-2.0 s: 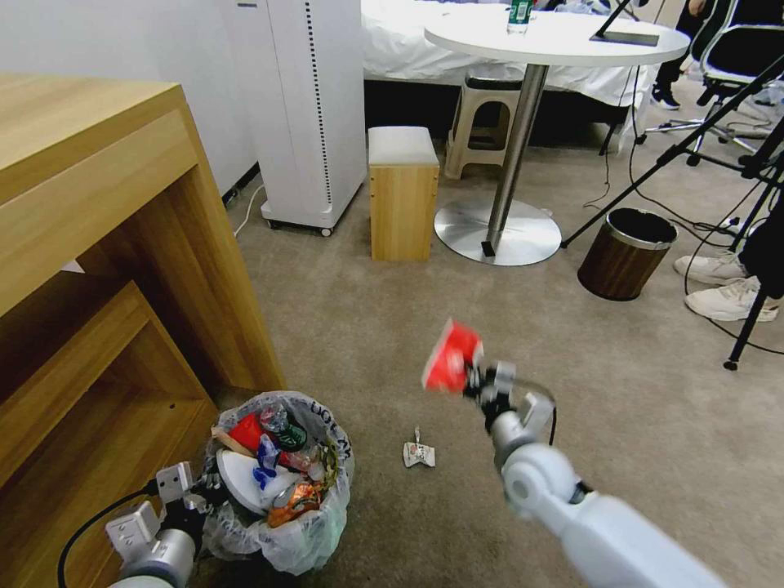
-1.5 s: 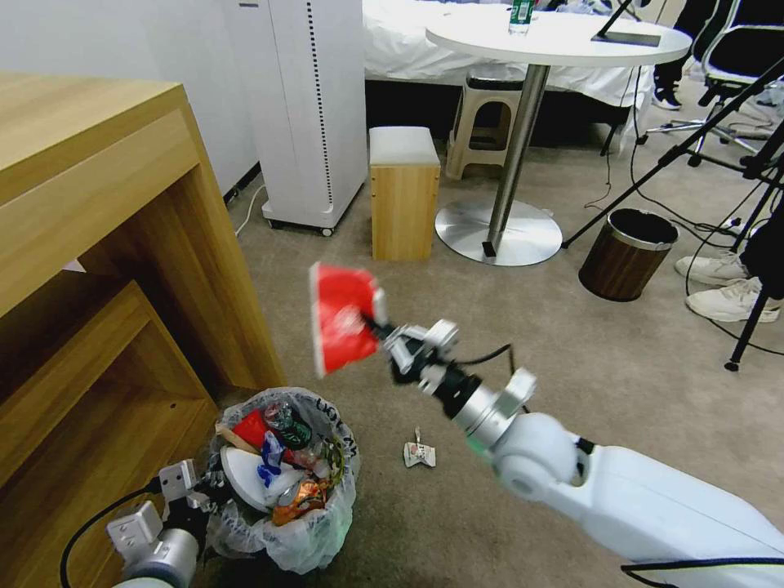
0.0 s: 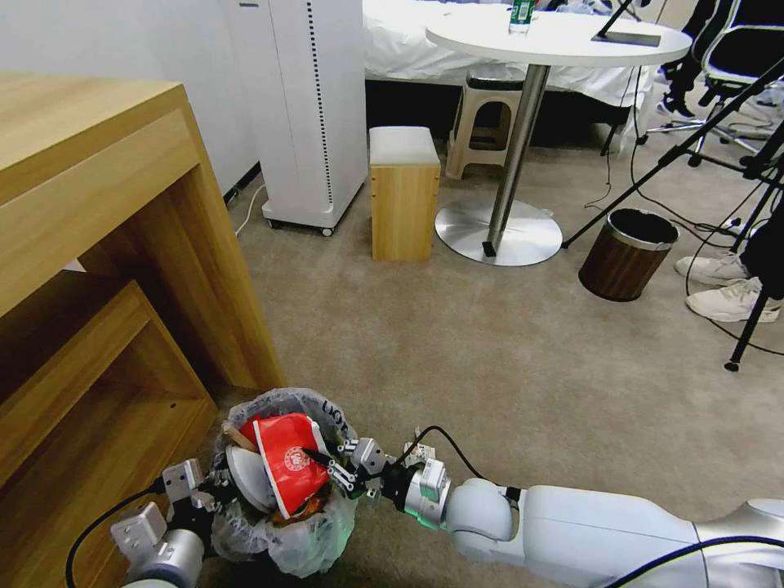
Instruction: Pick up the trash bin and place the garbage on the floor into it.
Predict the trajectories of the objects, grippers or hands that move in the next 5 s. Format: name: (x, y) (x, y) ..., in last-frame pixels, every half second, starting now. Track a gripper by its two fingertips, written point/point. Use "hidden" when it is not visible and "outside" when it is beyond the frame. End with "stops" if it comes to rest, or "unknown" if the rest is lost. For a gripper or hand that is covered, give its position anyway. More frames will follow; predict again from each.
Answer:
crushed red paper cup: (290, 459) (292, 445) stops
small white wrapper: (419, 452) (419, 452) hidden (419, 452) (419, 452) (419, 452) (419, 452) (419, 452) (417, 450) (415, 448) (409, 437)
robot's right gripper: (311, 447)/(308, 452) (318, 412)/(293, 447) (330, 391)/(292, 441) (374, 324)/(332, 354) (428, 347)/(388, 366) (448, 427)/(412, 446) (465, 449)/(430, 470) (466, 429)/(439, 457) (446, 425)/(426, 457) (438, 432)/(420, 459) (423, 443)/(418, 453)

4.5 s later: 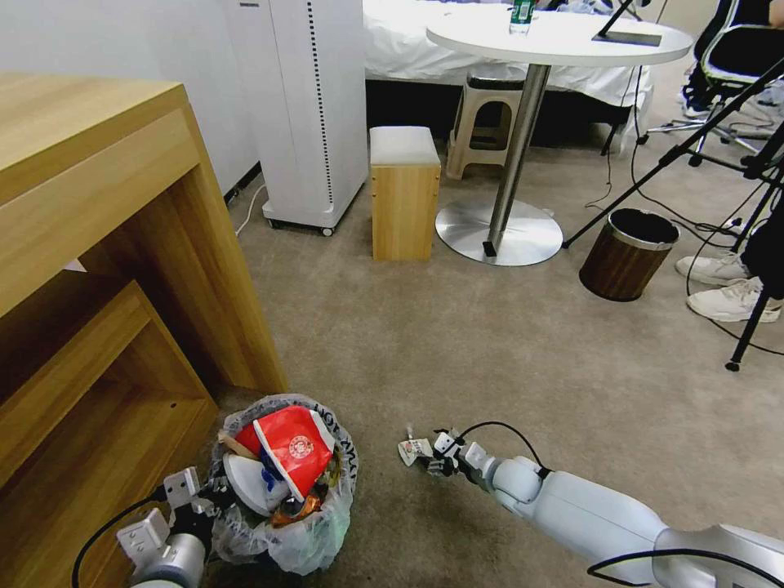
small white wrapper: (415, 448) (409, 437) (403, 425) (356, 386) (294, 419) (275, 466) (274, 481) (271, 497) (267, 513) (262, 507) (261, 507)
robot's right gripper: (438, 432)/(420, 459) (423, 443)/(418, 453) (422, 442)/(422, 442) (390, 380)/(389, 380) (300, 416)/(300, 416) (295, 466)/(295, 467) (306, 462)/(303, 476) (317, 398)/(300, 443) (397, 257)/(357, 295) (469, 220)/(424, 249) (467, 226)/(423, 254)

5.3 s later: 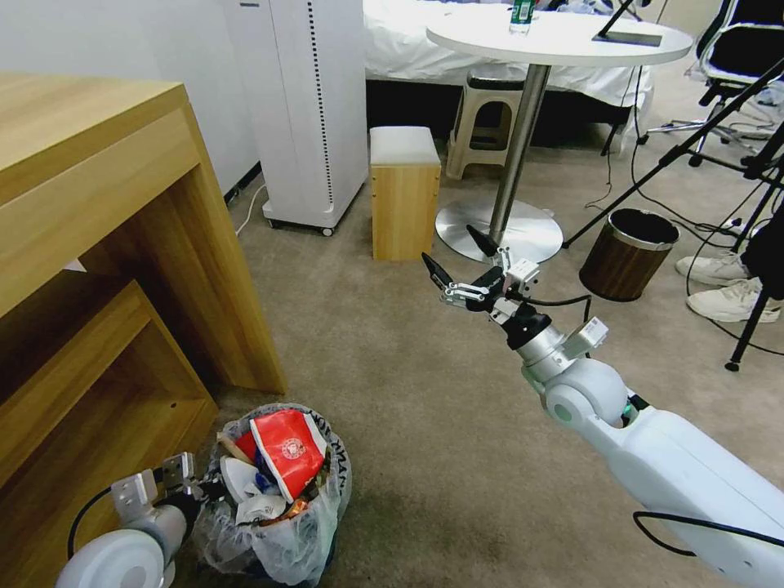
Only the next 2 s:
robot's left gripper: (223, 475)/(227, 473) (197, 463)/(231, 451) (148, 414)/(209, 396) (145, 421)/(214, 410) (148, 432)/(221, 427)
robot's right gripper: (469, 229)/(425, 258) (483, 229)/(437, 254) (575, 192)/(522, 192) (738, 238)/(666, 227) (652, 305)/(588, 298)

